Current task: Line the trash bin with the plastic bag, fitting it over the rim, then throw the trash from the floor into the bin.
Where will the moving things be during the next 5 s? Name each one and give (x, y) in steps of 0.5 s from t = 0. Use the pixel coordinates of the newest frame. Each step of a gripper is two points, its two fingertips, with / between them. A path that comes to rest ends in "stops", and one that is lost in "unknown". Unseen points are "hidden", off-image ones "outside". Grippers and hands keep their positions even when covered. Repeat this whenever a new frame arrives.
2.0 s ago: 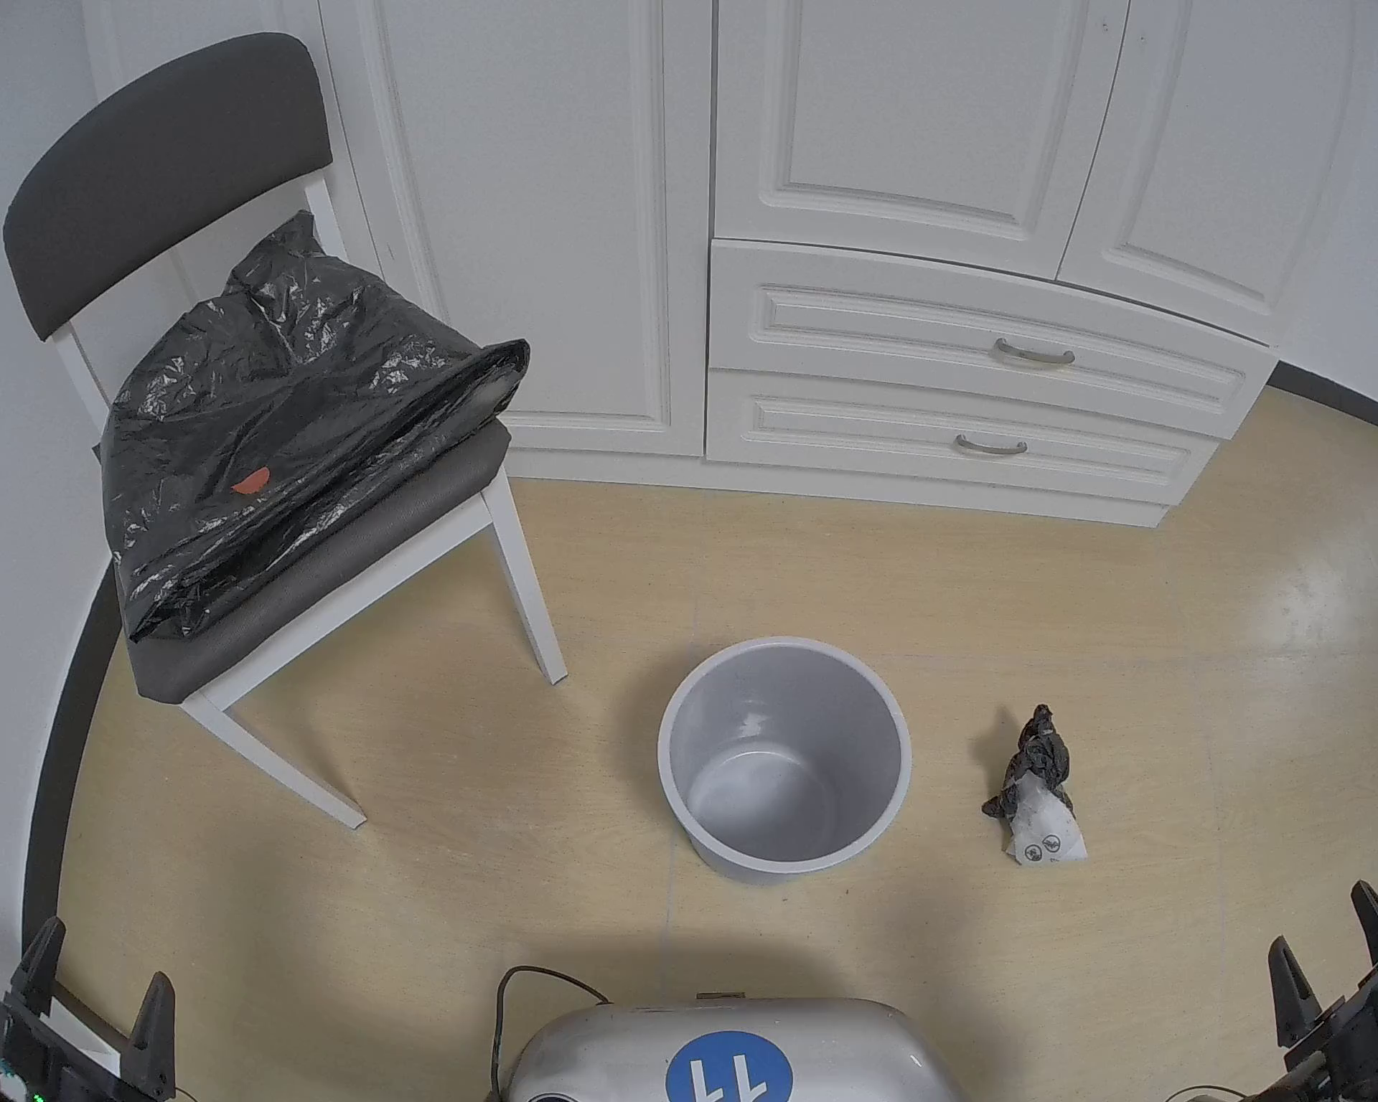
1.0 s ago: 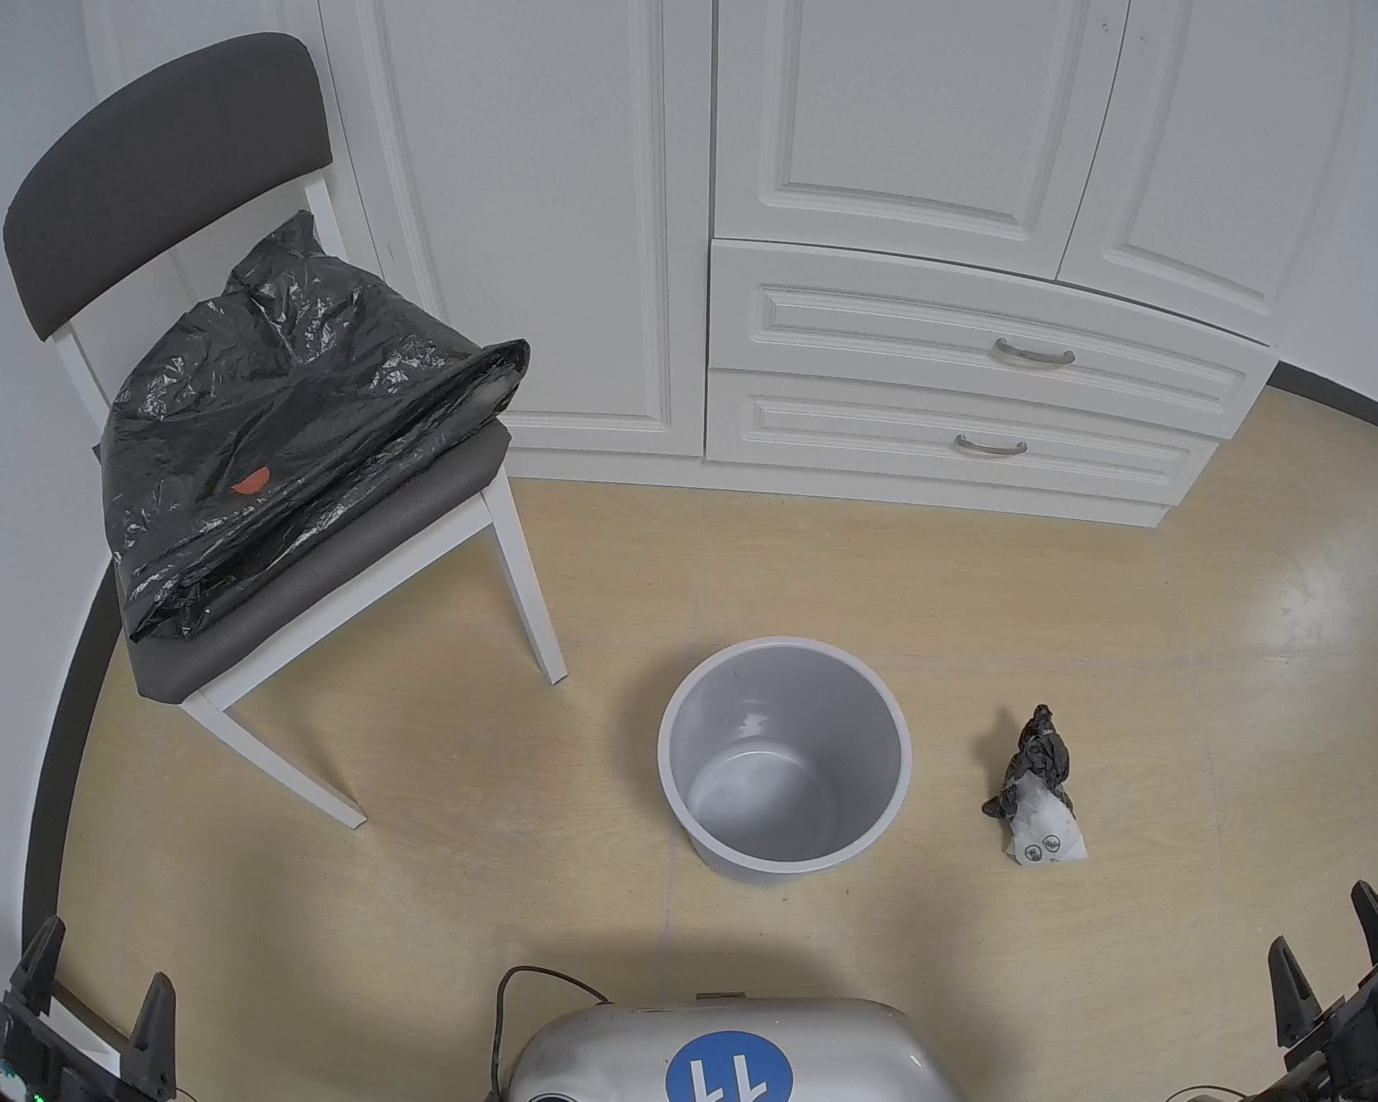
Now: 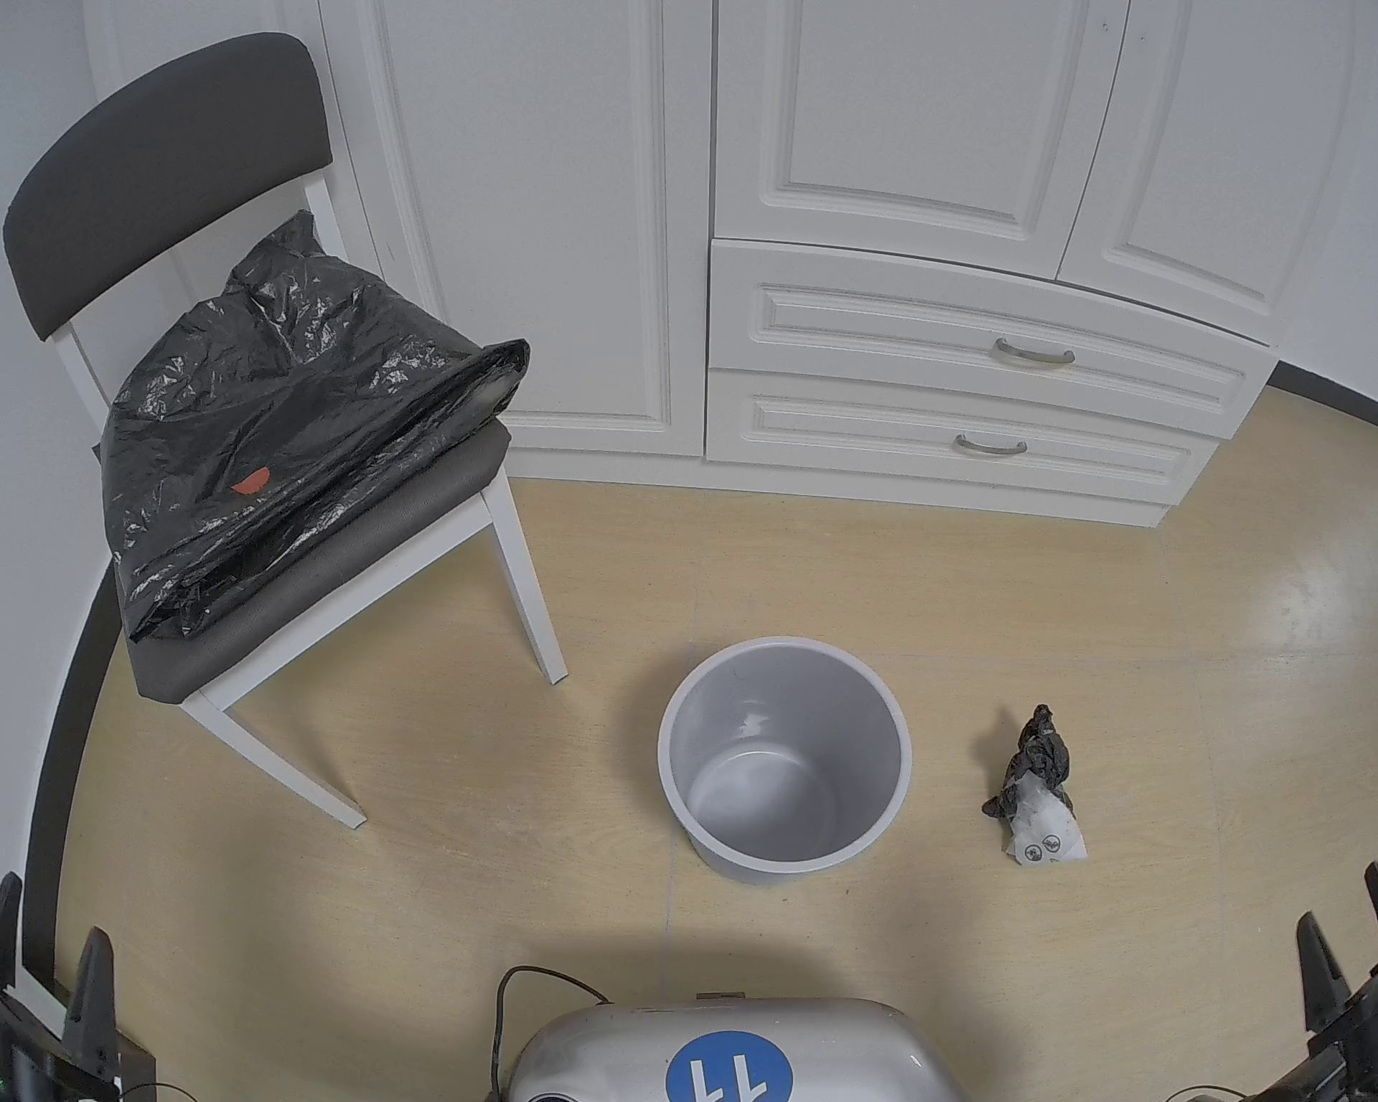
robot's left gripper: (18, 879)/(100, 931) outside/(43, 844) outside/(105, 747) (9, 661)/(109, 727) (35, 635)/(131, 692) (86, 581)/(179, 628) (68, 588)/(154, 626) (60, 545)/(146, 554) (68, 553)/(157, 549) (65, 558)/(149, 549) (100, 547)/(105, 546)
robot's right gripper: (1307, 917)/(1369, 870) (1351, 785)/outside (1266, 684)/(1318, 600) (1212, 631)/(1272, 569) (1183, 634)/(1252, 580) (1177, 615)/(1245, 580) (1183, 599)/(1251, 570) (1179, 602)/(1247, 572) (1182, 591)/(1250, 563) (1182, 589)/(1250, 560) (1172, 608)/(1241, 575)

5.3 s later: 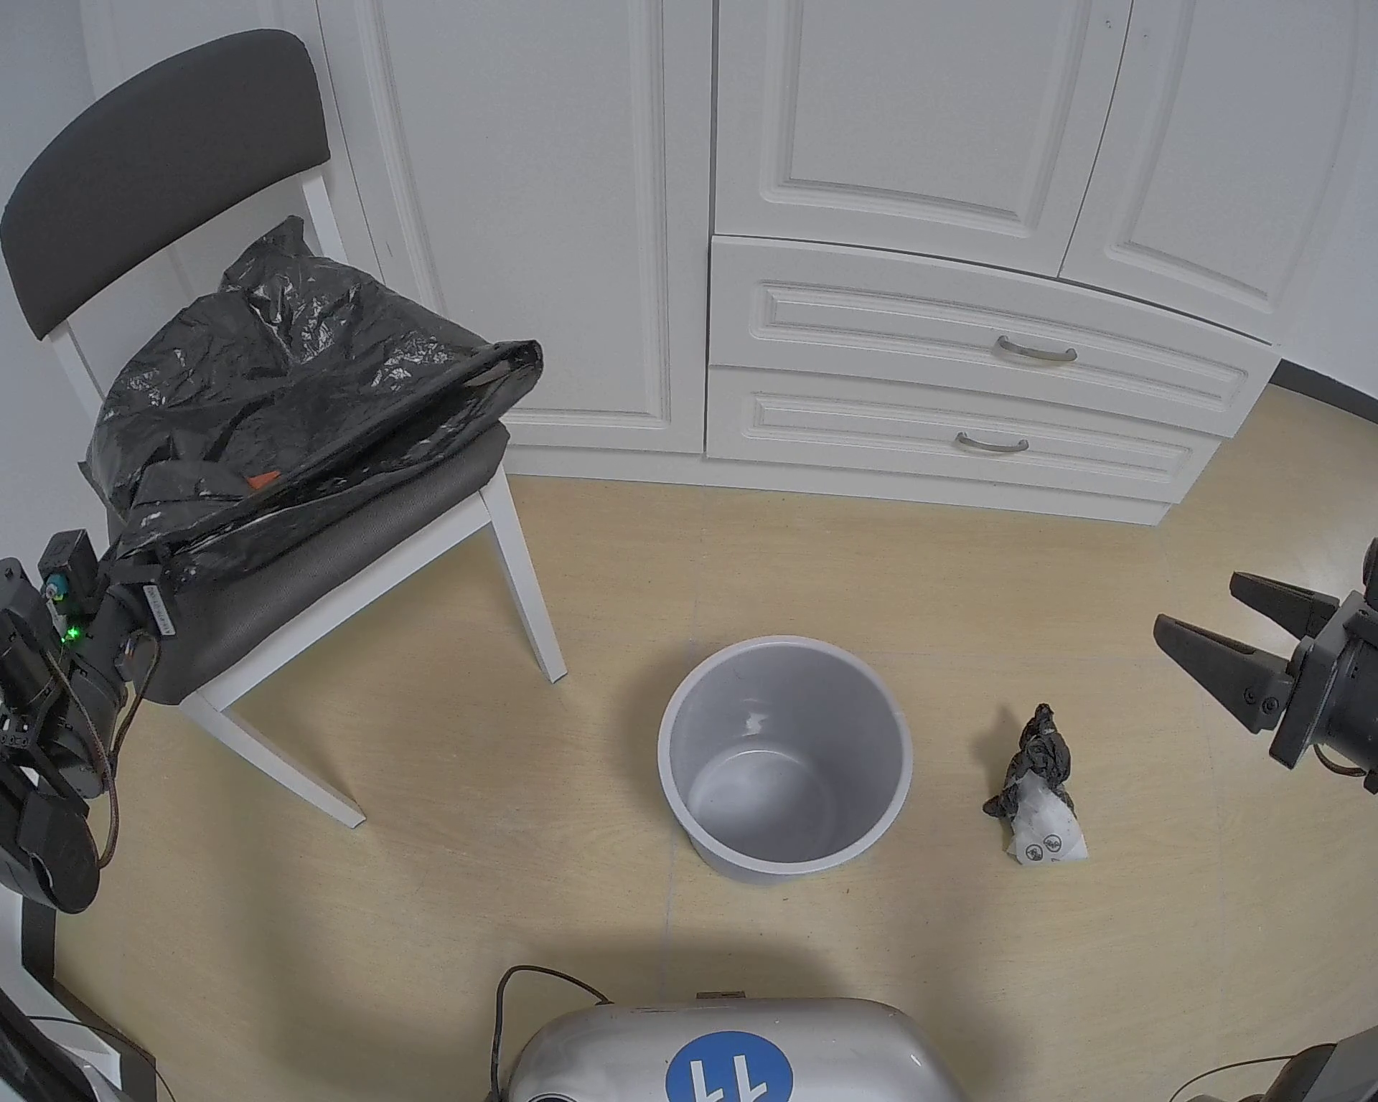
black plastic bag: (289, 407) (366, 420) (564, 454) (598, 474) (621, 494) (599, 506) (550, 495) (523, 476) (491, 454) (446, 420) (431, 384)
robot's left gripper: (136, 527)/(142, 526) (301, 420)/(309, 421) (356, 362)/(365, 363) (313, 343)/(320, 344) (360, 377)/(368, 379) (352, 346)/(360, 348) (289, 308)/(293, 308) (247, 248)/(248, 244) (266, 245)/(266, 241) (186, 148)/(183, 141) (120, 110)/(115, 102)
robot's right gripper: (1164, 625)/(1235, 583) (1131, 676)/(1208, 607) (1085, 659)/(1174, 593) (1049, 642)/(1148, 585) (1066, 677)/(1162, 604) (1018, 728)/(1120, 644) (1003, 710)/(1107, 635) (987, 707)/(1094, 635) (936, 701)/(1050, 628) (912, 727)/(1035, 658) (929, 681)/(1050, 629)

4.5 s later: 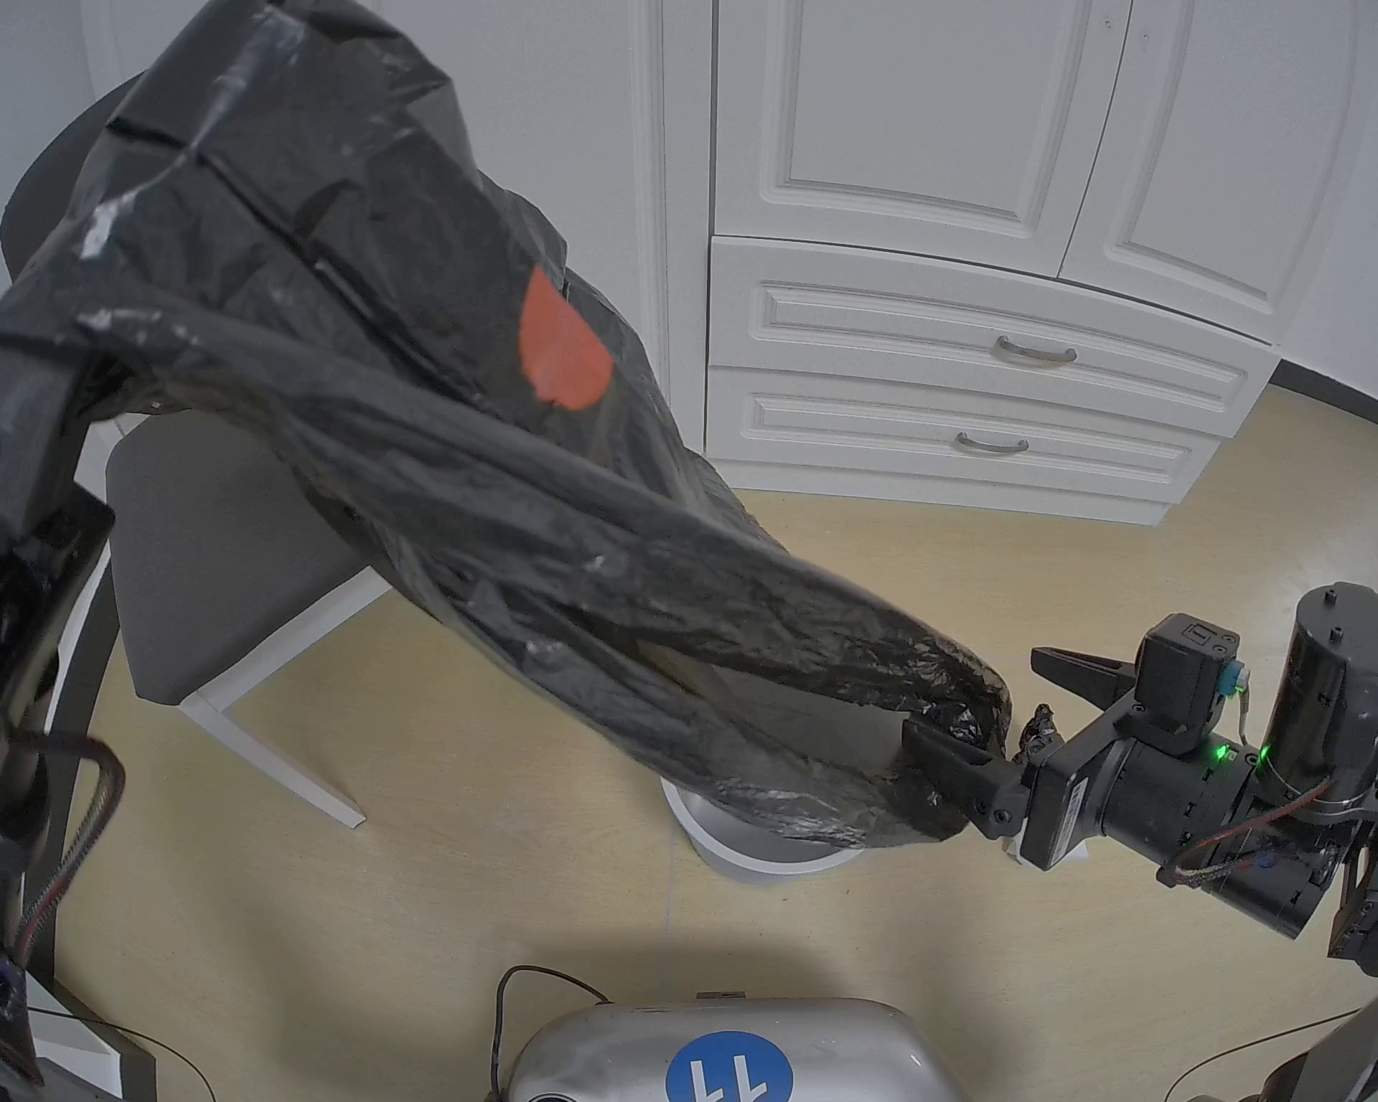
black plastic bag: (446, 420) (431, 384) (456, 376) (639, 483) (793, 582) (809, 639) (794, 677) (780, 707) (767, 737) (775, 798) (832, 818)
robot's left gripper: (186, 148)/(183, 141) (120, 110)/(115, 102) (103, 104)/(99, 96) (324, 253)/(326, 247) (505, 568)/(513, 570) (470, 655)/(479, 659) (410, 657)/(419, 661) (393, 638)/(401, 642) (432, 657)/(441, 665) (448, 698)/(456, 712) (738, 693)/(749, 707)
robot's right gripper: (912, 727)/(1035, 658) (929, 681)/(1050, 629) (954, 626)/(1066, 596) (1024, 580)/(1030, 579) (1109, 521)/(1114, 520) (1167, 520)/(1172, 518) (1208, 606)/(1214, 602) (1216, 619)/(1221, 614) (1197, 661)/(1202, 655) (1170, 778)/(1173, 768) (1139, 831)/(1141, 819)

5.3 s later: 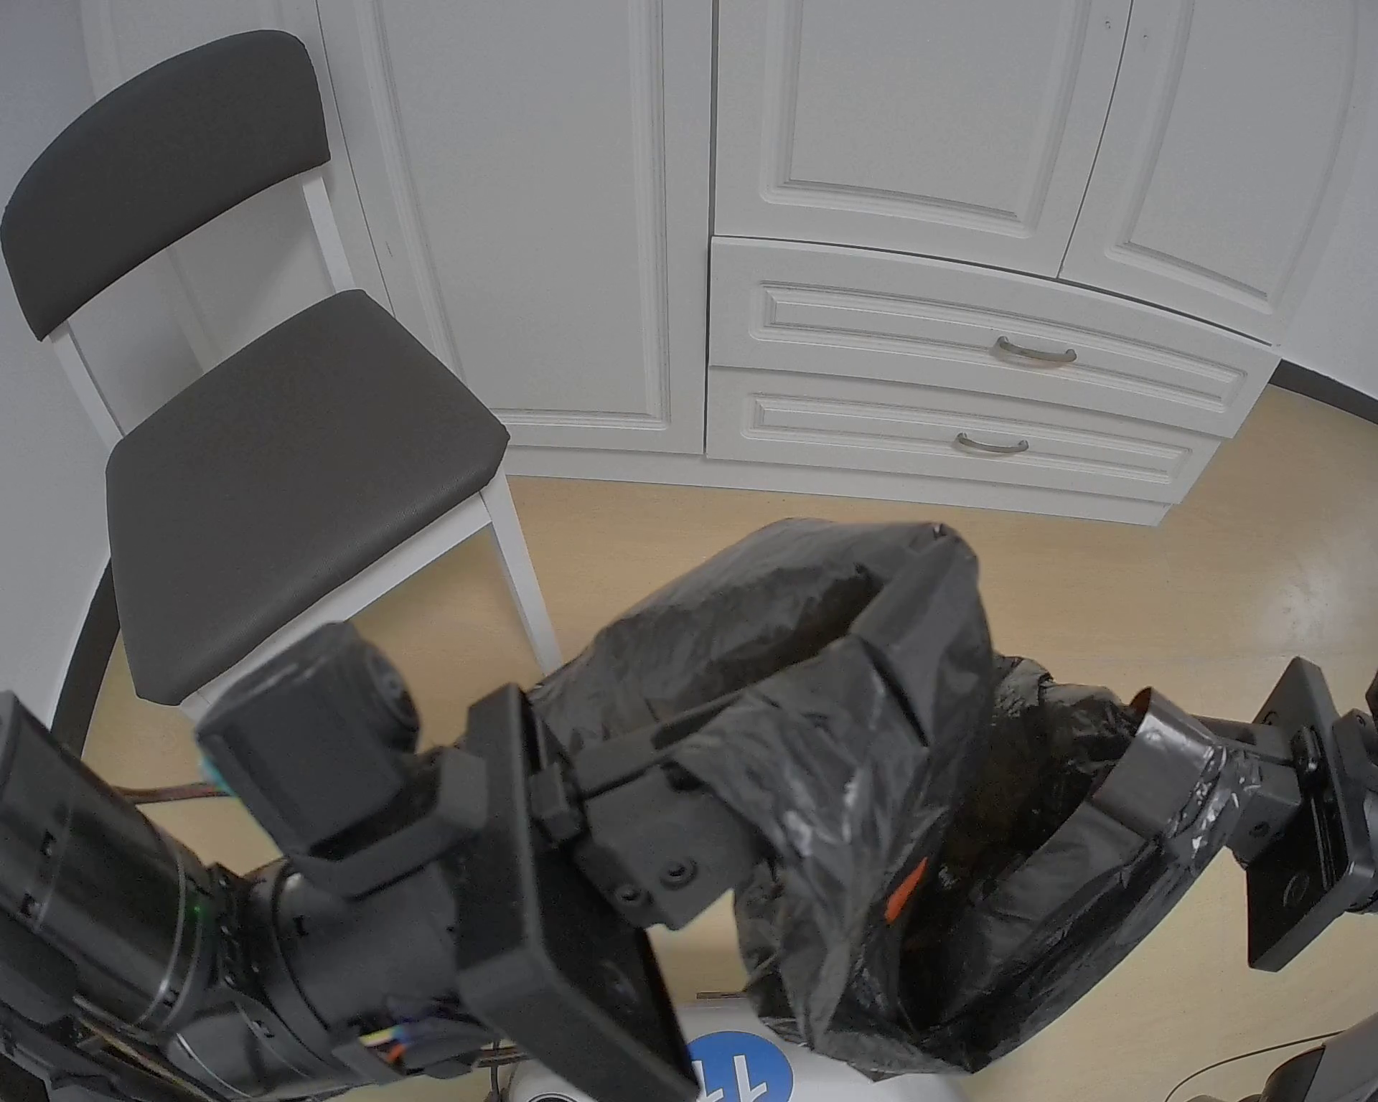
black plastic bag: (904, 786) (833, 722) (767, 664) (751, 636) (796, 678) (841, 716) (861, 697) (840, 663) (870, 652) (862, 637) (853, 638)
robot's left gripper: (888, 666)/(901, 674) (873, 560)/(882, 559) (841, 536)/(848, 535) (862, 567)/(870, 567) (938, 657)/(945, 656) (938, 669)/(945, 669) (823, 544)/(829, 542) (791, 518)/(796, 515) (767, 518)/(772, 516) (730, 477)/(735, 474) (730, 496)/(736, 495)
robot's right gripper: (1120, 749)/(1120, 738) (937, 705)/(939, 699) (824, 739)/(828, 737) (818, 741)/(822, 740) (980, 715)/(985, 712) (1114, 702)/(1118, 699) (1109, 602)/(1113, 601) (1058, 561)/(1062, 562) (1084, 493)/(1088, 494) (1086, 451)/(1090, 453) (1051, 450)/(1055, 452)

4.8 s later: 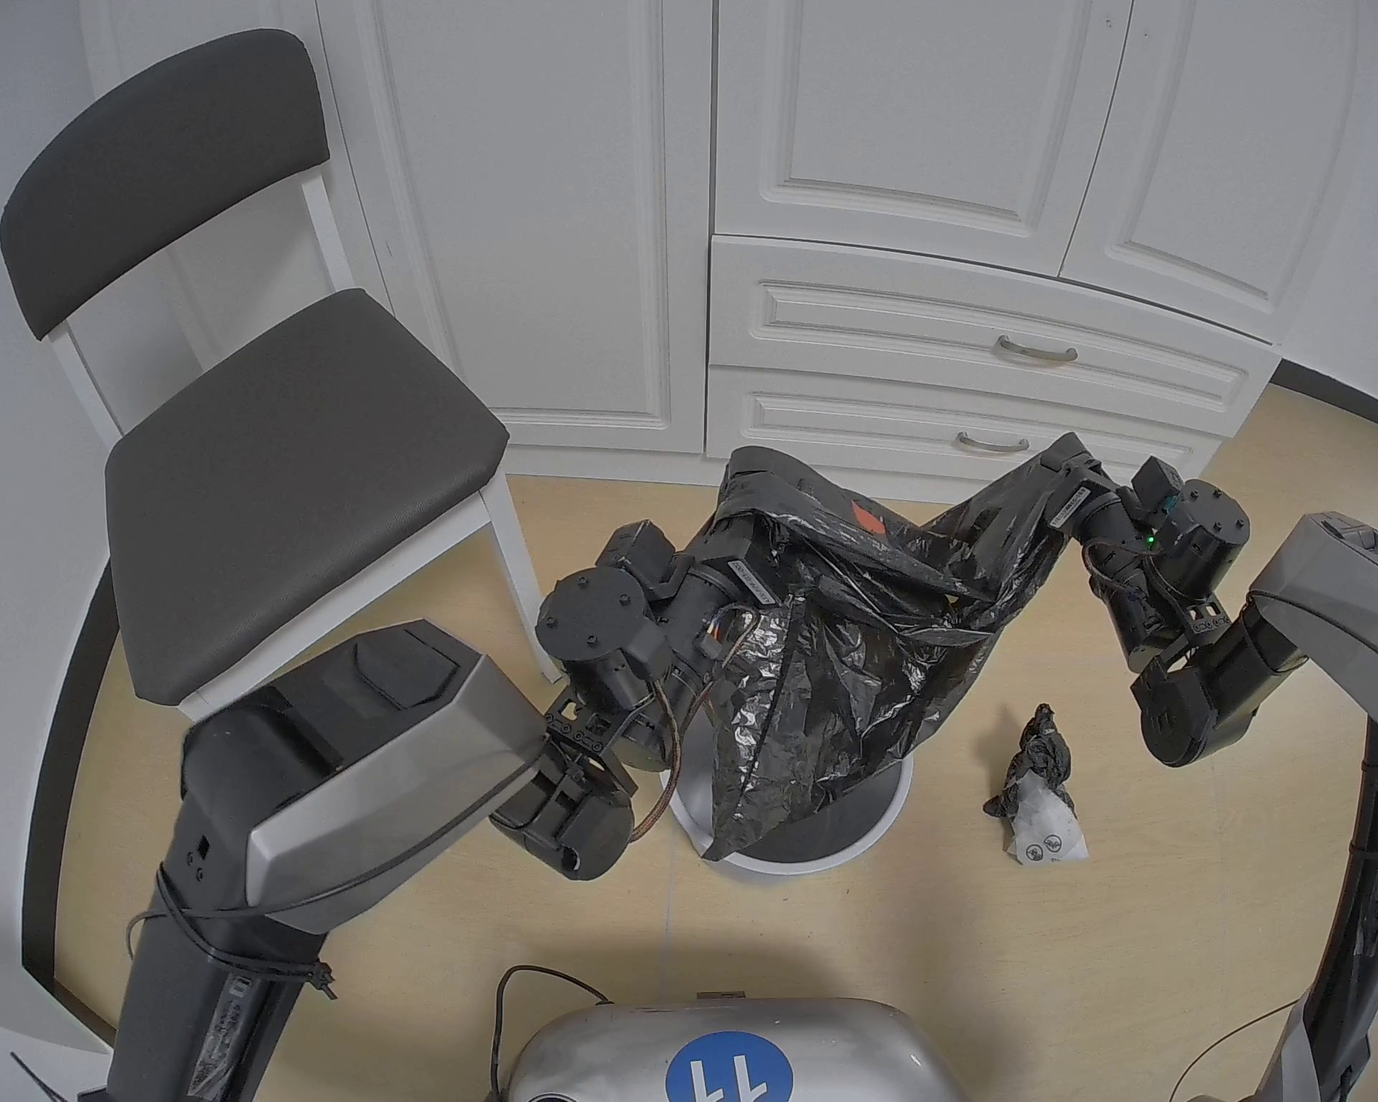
black plastic bag: (857, 628) (846, 652) (835, 676) (829, 688) (829, 675) (820, 659) (803, 667) (805, 663) (805, 665) (810, 695) (779, 702)
robot's left gripper: (739, 494)/(745, 492) (727, 533)/(732, 532) (755, 547)/(761, 547) (780, 571)/(786, 572) (770, 494)/(776, 493) (772, 490)/(778, 490) (768, 530)/(774, 529) (783, 529)/(789, 529) (781, 548)/(786, 548) (740, 603)/(746, 602) (671, 637)/(677, 635)
robot's right gripper: (1071, 448)/(1075, 450) (1006, 449)/(1010, 451) (932, 527)/(937, 528) (872, 675)/(877, 673) (848, 784)/(853, 781) (786, 793)/(790, 791) (713, 778)/(718, 777) (738, 738)/(742, 738) (779, 737)/(783, 737) (850, 764)/(855, 764) (867, 675)/(872, 676)

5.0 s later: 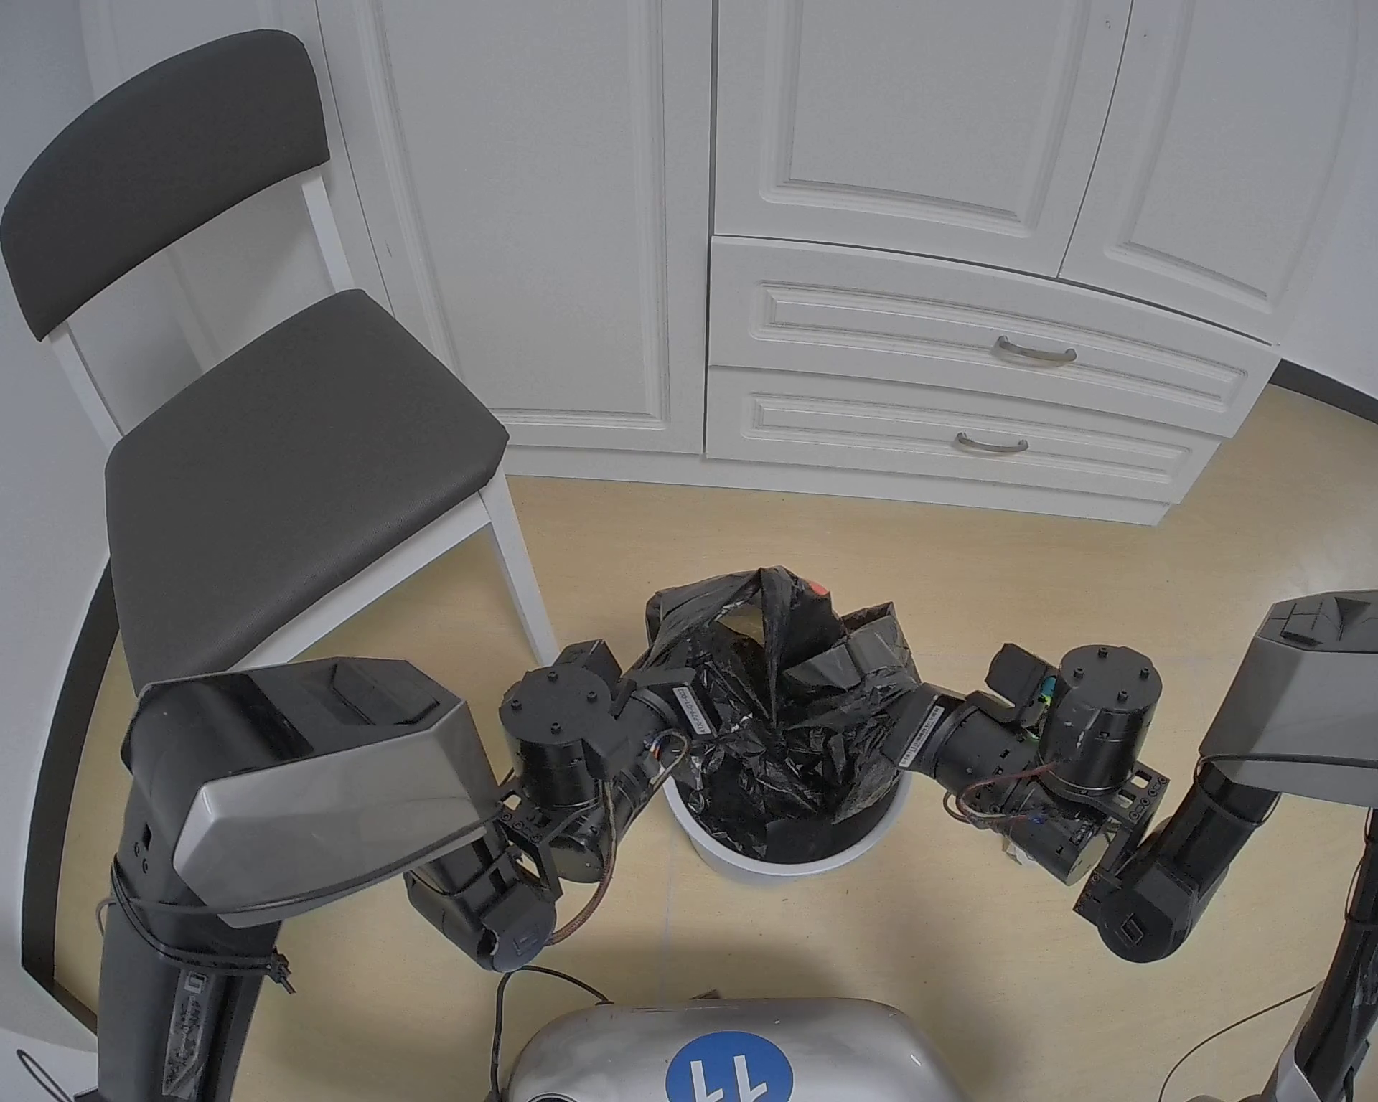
black plastic bag: (779, 702) (788, 721) (859, 696) (881, 684) (880, 711) (896, 717) (914, 712) (915, 740) (912, 716) (907, 701) (897, 695)
robot's left gripper: (671, 637)/(677, 635) (668, 668)/(674, 667) (703, 659)/(709, 659) (761, 626)/(767, 625) (794, 662)/(801, 662) (782, 672)/(790, 673) (771, 677)/(780, 679) (787, 669)/(796, 671) (789, 661)/(798, 663) (783, 655)/(792, 657) (767, 637)/(775, 639)
robot's right gripper: (867, 675)/(872, 676) (840, 701)/(844, 703) (875, 696)/(878, 698) (949, 653)/(953, 655) (984, 670)/(988, 669) (1003, 598)/(1007, 597) (1094, 578)/(1099, 575) (1103, 603)/(1108, 600) (1106, 604)/(1110, 600) (1107, 601)/(1111, 598) (1101, 616)/(1105, 613)

